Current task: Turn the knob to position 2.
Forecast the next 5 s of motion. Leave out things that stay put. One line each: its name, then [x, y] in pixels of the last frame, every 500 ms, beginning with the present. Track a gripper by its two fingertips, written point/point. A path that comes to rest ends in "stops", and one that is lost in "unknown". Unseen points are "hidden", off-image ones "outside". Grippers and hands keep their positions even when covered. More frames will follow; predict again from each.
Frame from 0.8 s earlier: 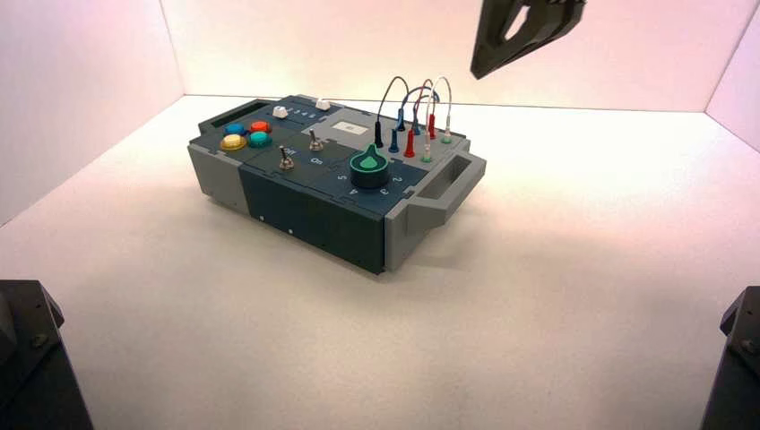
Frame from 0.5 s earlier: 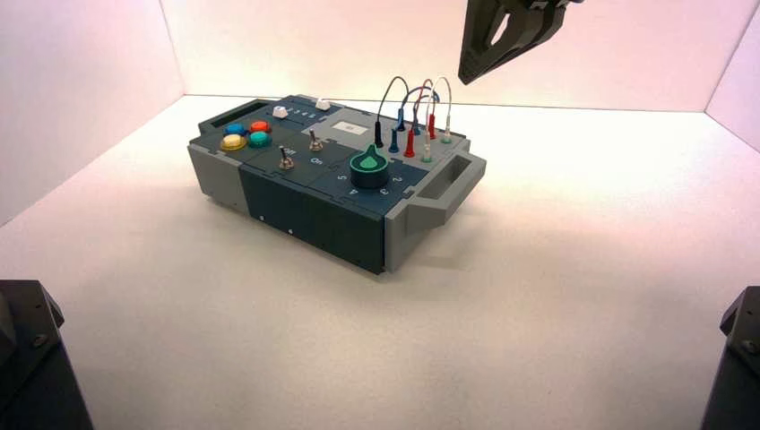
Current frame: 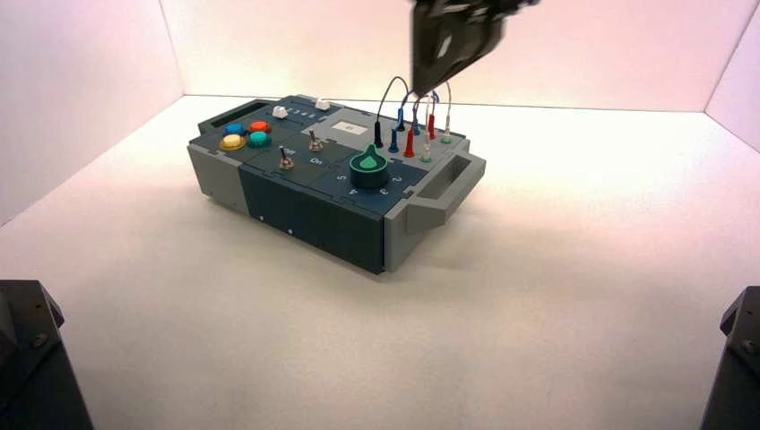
robot's right gripper: [422, 81]/[422, 81] [365, 134]/[366, 133] [340, 128]/[341, 128] [358, 143]/[358, 142] [361, 142]/[362, 142] [365, 146]/[365, 146] [375, 147]/[375, 147] [379, 150]/[379, 150] [383, 154]/[383, 154] [387, 158]/[387, 158] [390, 162]/[390, 162]

